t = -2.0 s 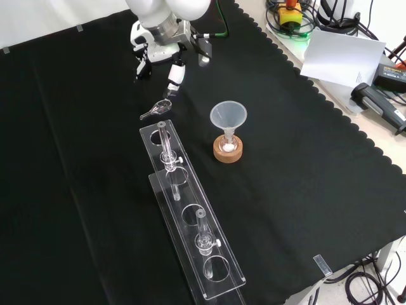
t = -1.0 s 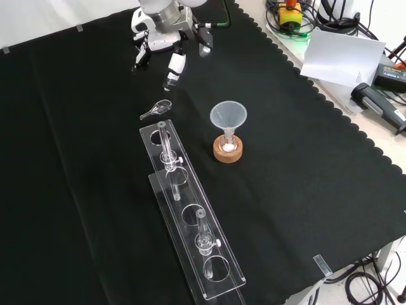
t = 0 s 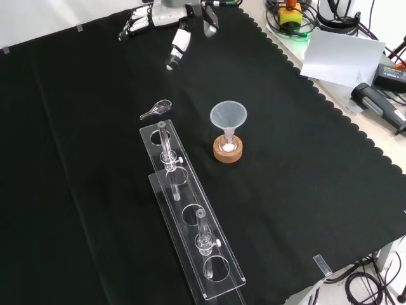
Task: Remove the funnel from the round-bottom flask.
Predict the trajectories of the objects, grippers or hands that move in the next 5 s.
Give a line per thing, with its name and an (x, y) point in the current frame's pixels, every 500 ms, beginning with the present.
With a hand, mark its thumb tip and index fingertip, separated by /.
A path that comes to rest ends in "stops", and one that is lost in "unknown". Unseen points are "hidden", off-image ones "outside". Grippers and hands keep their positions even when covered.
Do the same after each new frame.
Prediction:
five-fingered robot hand: (169, 67)/(122, 37) (186, 61)/(132, 37) (202, 56)/(142, 35) (217, 53)/(152, 32) (231, 49)/(163, 29) (244, 51)/(173, 34) (257, 57)/(183, 44) (269, 64)/(193, 54) (272, 76)/(198, 69) (270, 93)/(198, 85) (268, 103)/(197, 95)

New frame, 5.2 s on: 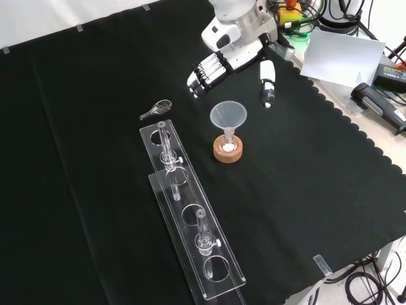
five-fingered robot hand: (267, 105)/(197, 97) (265, 114)/(197, 105) (260, 117)/(192, 108) (258, 117)/(191, 110) (260, 119)/(193, 114) (261, 121)/(195, 116) (263, 122)/(196, 119) (263, 125)/(197, 121) (263, 126)/(198, 122) (261, 127)/(198, 121) (258, 127)/(200, 117)

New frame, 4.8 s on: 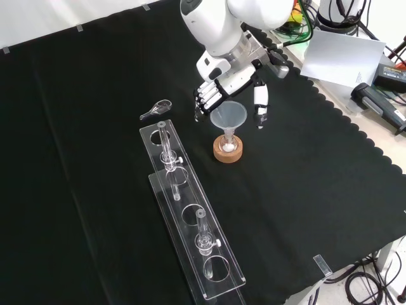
translucent plastic funnel: (228, 118) (228, 118) (228, 118) (228, 118) (228, 118) (226, 118) (225, 117) (225, 116) (225, 115) (225, 113) (224, 110)
five-fingered robot hand: (259, 127)/(199, 120) (256, 126)/(202, 113) (255, 126)/(203, 114) (253, 125)/(204, 114) (251, 125)/(206, 114) (248, 123)/(207, 113) (245, 121)/(207, 111) (245, 121)/(207, 111) (245, 120)/(207, 109) (244, 118)/(207, 107) (243, 116)/(206, 104)

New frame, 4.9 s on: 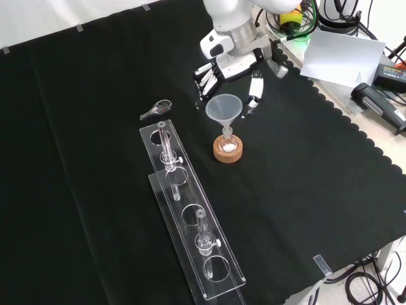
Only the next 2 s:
translucent plastic funnel: (225, 111) (223, 107) (222, 103) (220, 97) (217, 92)
five-fingered robot hand: (243, 116)/(206, 105) (241, 113)/(205, 101) (240, 110)/(204, 97) (238, 105)/(201, 92) (235, 101)/(199, 88)

